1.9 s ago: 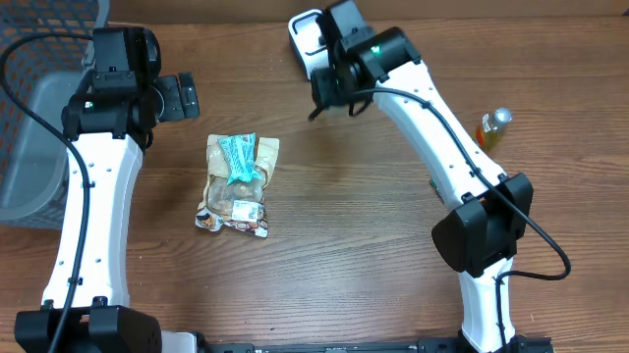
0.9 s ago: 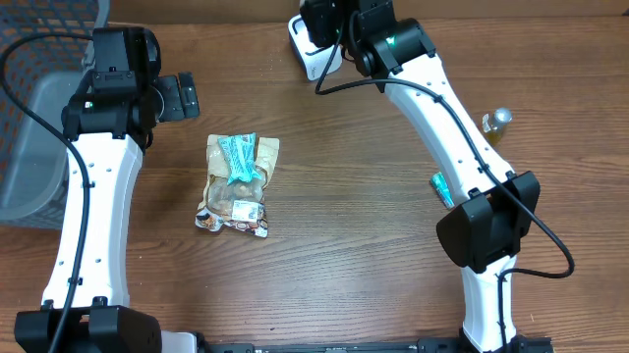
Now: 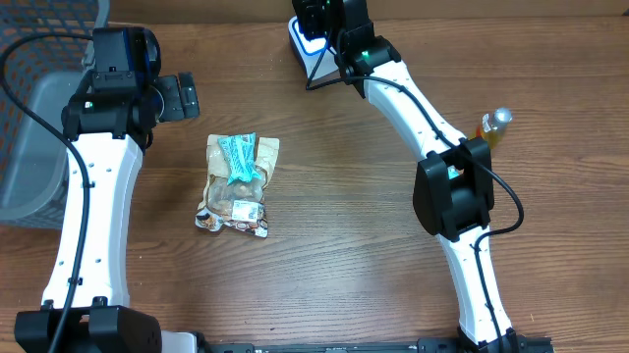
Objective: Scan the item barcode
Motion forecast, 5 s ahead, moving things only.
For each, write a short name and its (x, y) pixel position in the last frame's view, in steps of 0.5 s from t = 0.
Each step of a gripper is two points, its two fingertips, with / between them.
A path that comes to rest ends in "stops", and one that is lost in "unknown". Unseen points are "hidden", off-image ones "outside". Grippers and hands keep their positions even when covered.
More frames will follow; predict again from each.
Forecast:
small jar with green lid: hidden hidden hidden hidden (397, 143) (413, 154) stops
robot's right gripper: (300, 1)/outside (298, 1)/outside (305, 6)/(330, 3) (369, 55)/(398, 54) (383, 145)/(411, 145) (406, 160)/(433, 163) (405, 158)/(432, 160) (404, 154)/(431, 158) (398, 151)/(439, 156) (360, 112)/(401, 117) (306, 147)/(345, 144)

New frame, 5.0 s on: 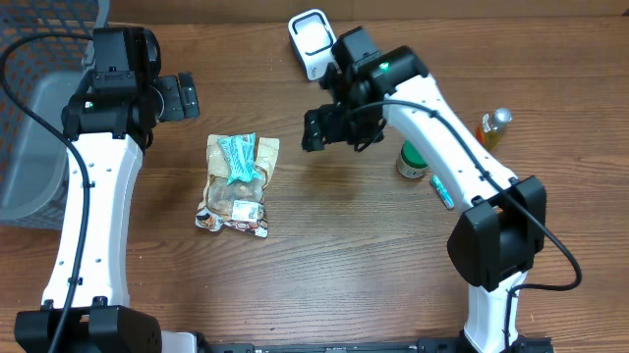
teal wipes packet: (239, 159) (239, 159) (239, 159) (239, 159) (238, 158) (249, 149) (289, 168) (313, 179) stops
robot's right gripper: (306, 147)/(345, 144) (273, 170)/(313, 161) (250, 160)/(269, 154) (247, 159)/(261, 155) (252, 167)/(252, 167) (267, 156)/(267, 156) (322, 173)/(328, 172) (321, 167)/(335, 163) (315, 177)/(321, 175) (320, 186)/(330, 183) (317, 179)/(337, 174)

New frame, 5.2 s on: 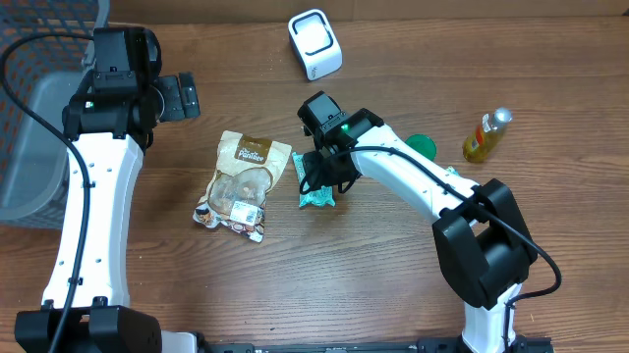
robot's right gripper: (311, 181)/(333, 177) (308, 183)/(330, 181) (306, 182)/(331, 180) (296, 181)/(340, 180) (306, 180)/(328, 181) (309, 192)/(319, 192) (301, 193)/(326, 191) (315, 181)/(329, 178) (320, 185)/(328, 183) (318, 188)/(326, 186) (312, 195)/(341, 187)

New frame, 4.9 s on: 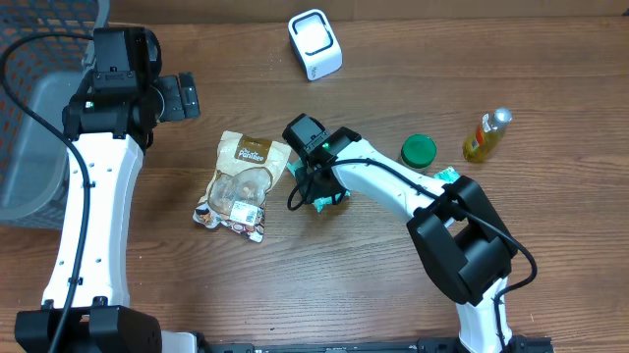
robot's right gripper: (311, 194)/(339, 186) (311, 190)/(343, 185) (312, 205)/(338, 205) (322, 209)/(322, 209) (316, 215)/(316, 215) (332, 206)/(344, 206) (332, 185)/(360, 183) (354, 162)/(379, 166) (333, 175)/(355, 179) (319, 184)/(338, 187) (316, 182)/(333, 185)

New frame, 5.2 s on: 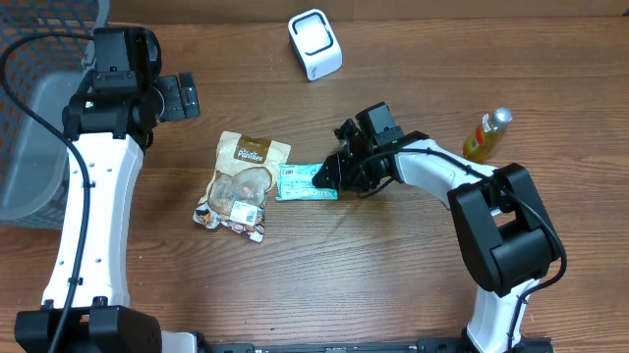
teal wipes packet: (308, 182) (294, 181) (293, 181) (293, 181) (292, 181) (292, 181) (293, 180) (306, 183) stops
robot's right gripper: (315, 184)/(329, 186) (302, 186)/(318, 187) (301, 185)/(318, 185) (302, 182)/(319, 182) (303, 181)/(317, 180) (304, 181)/(317, 180) (311, 180)/(311, 180) (325, 176)/(325, 176) (323, 173)/(323, 173) (324, 166)/(324, 166) (324, 166)/(324, 166)

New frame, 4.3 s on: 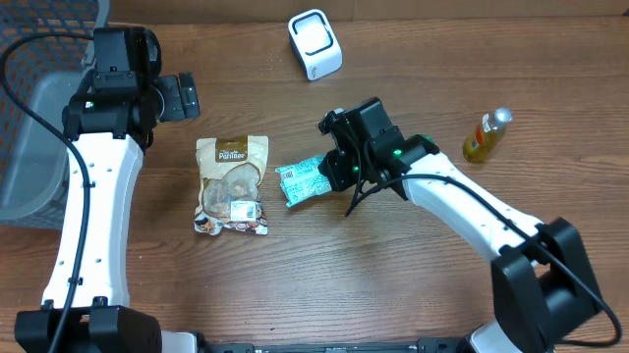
teal wipes packet: (306, 179) (307, 179) (309, 179) (307, 149) (310, 74) (339, 10) (337, 21) (336, 27) hidden (364, 168) (372, 186)
robot's right gripper: (323, 170)/(323, 170) (324, 166)/(324, 166) (324, 166)/(324, 166) (321, 160)/(321, 160) (329, 57)/(329, 57) (327, 4)/(327, 4) (337, 25)/(337, 25) (336, 29)/(336, 29) (348, 35)/(348, 35) (370, 139)/(370, 139) (385, 174)/(387, 174)

